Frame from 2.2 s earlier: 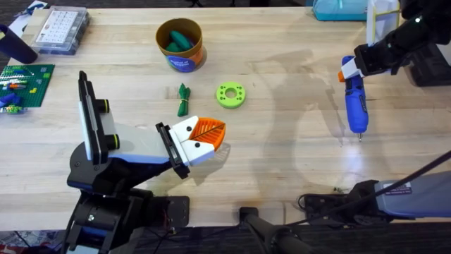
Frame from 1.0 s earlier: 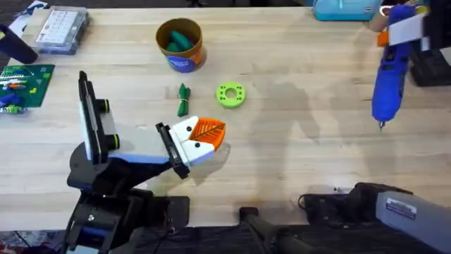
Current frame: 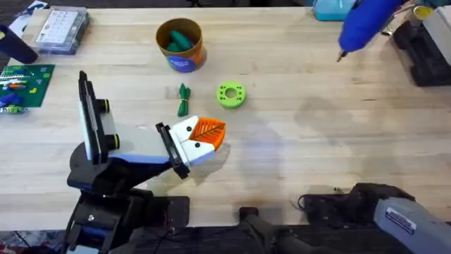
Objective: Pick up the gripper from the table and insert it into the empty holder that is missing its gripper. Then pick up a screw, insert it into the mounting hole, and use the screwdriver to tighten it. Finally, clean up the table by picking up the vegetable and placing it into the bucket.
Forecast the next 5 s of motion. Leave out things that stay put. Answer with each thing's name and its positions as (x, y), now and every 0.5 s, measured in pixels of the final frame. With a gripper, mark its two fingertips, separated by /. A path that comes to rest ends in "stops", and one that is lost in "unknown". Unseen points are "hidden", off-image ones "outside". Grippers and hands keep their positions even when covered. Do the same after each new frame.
blue electric screwdriver: (374, 8) (323, 6) (276, 6) (228, 6) (203, 15) (177, 24) (162, 33) (164, 42) (165, 50) (163, 53) (162, 59)
right gripper: outside outside outside outside outside outside (128, 8)/(135, 2) (129, 19)/(135, 9) (130, 29)/(135, 15) (131, 39)/(136, 20) (131, 53)/(140, 24)

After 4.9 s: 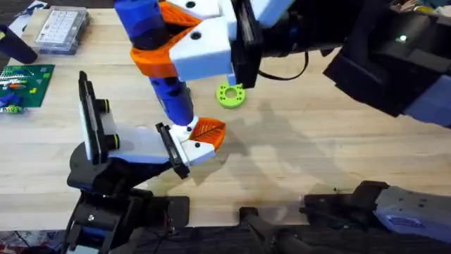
blue electric screwdriver: (161, 58) (162, 61) (162, 61) (163, 63) (164, 65) (161, 59) (159, 52) (163, 52) (170, 50) (170, 50) (178, 54)
right gripper: (131, 52)/(140, 23) (133, 55)/(142, 26) (134, 57)/(143, 28) (136, 58)/(144, 30) (138, 61)/(146, 32) (133, 52)/(141, 22) (128, 43)/(136, 13) (133, 35)/(142, 11) (141, 23)/(149, 3) (141, 22)/(149, 2) (156, 32)/(151, 6)

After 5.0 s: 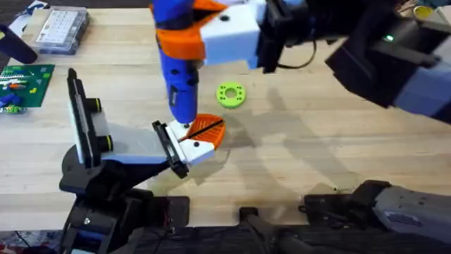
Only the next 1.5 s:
blue electric screwdriver: (178, 54) (190, 62) hidden hidden
left gripper: (223, 119)/(225, 122) (215, 111)/(222, 121) (187, 95)/(203, 102) (160, 78)/(183, 84)
right gripper: (156, 32)/(151, 6) (208, 44)/(224, 12) (257, 50)/(276, 26) (305, 56)/(327, 41)

